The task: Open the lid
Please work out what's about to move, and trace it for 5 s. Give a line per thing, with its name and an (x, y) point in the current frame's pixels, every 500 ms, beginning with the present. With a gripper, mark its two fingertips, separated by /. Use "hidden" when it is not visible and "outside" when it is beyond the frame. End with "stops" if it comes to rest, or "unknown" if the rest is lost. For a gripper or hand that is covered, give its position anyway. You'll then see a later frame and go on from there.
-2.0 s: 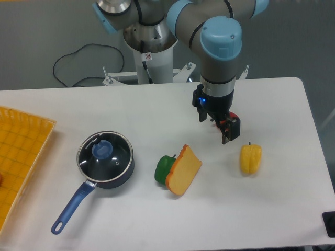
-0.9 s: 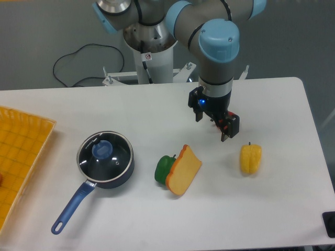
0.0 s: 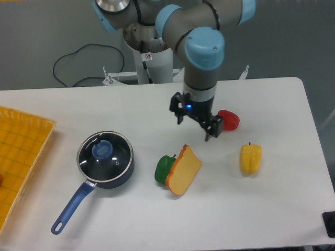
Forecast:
gripper: (210, 139)/(184, 124) (180, 139)/(153, 125) (164, 136)/(134, 130) (157, 134)/(127, 133) (148, 137)/(117, 144) (132, 146)/(104, 157) (127, 144)/(98, 156) (118, 144)/(90, 155) stops

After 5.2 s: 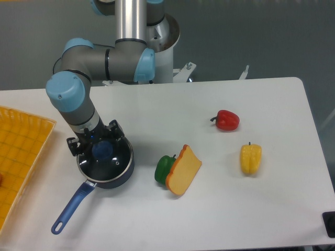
gripper: (117, 144)/(89, 155) (116, 146)/(90, 156) (112, 148)/(92, 156) (111, 148)/(92, 156) (110, 148)/(91, 156) (111, 148)/(92, 156) (109, 150)/(89, 156) (108, 149)/(87, 154) (111, 149)/(91, 153) stops

